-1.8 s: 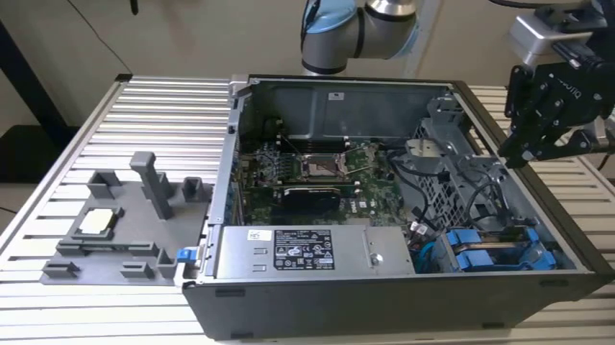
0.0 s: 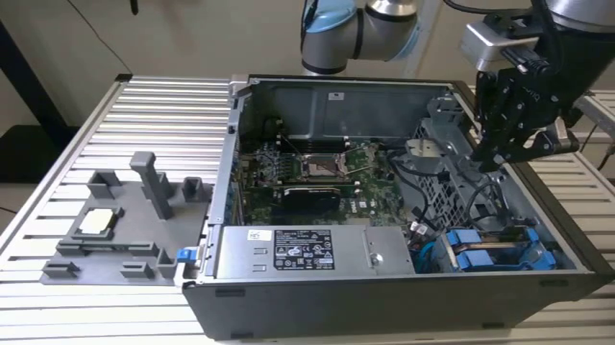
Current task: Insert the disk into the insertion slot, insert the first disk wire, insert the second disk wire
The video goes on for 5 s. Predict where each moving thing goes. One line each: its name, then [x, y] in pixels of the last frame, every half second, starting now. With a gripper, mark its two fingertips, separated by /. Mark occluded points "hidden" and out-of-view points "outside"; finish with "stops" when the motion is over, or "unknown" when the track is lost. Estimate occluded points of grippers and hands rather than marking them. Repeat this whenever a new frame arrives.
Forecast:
gripper: [480, 158]/[487, 168] [476, 160]/[484, 170] [457, 160]/[465, 169] [443, 163]/[450, 173] [438, 167]/[444, 176] [437, 169]/[443, 178] [438, 172]/[444, 181] stops

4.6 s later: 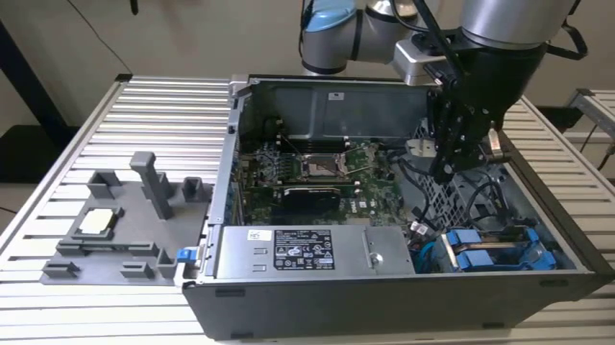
black disk cable: [412, 169] [414, 169] [416, 169] [418, 169] [420, 169] [424, 171] [428, 173] [431, 175] [434, 176] [437, 177] [441, 178]
gripper: [440, 175]/[442, 179] [440, 175]/[442, 179] [440, 175]/[443, 179] [446, 178]/[448, 181] [452, 182]/[455, 186] [458, 188]/[461, 191] [464, 193]/[467, 197] [470, 200]/[473, 204] [476, 206]/[479, 210] [483, 213]/[486, 217] [491, 216]/[494, 220]

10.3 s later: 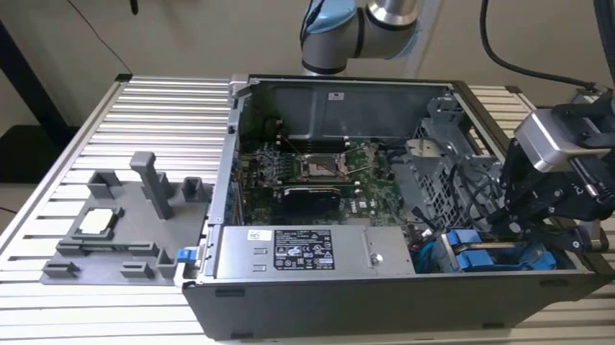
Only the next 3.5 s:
gripper: [498, 221]/[501, 226] [498, 223]/[500, 228] [497, 224]/[500, 229] [497, 224]/[499, 229] [496, 226]/[498, 231] [494, 227]/[497, 233] [497, 219]/[503, 230] [505, 210]/[510, 221]

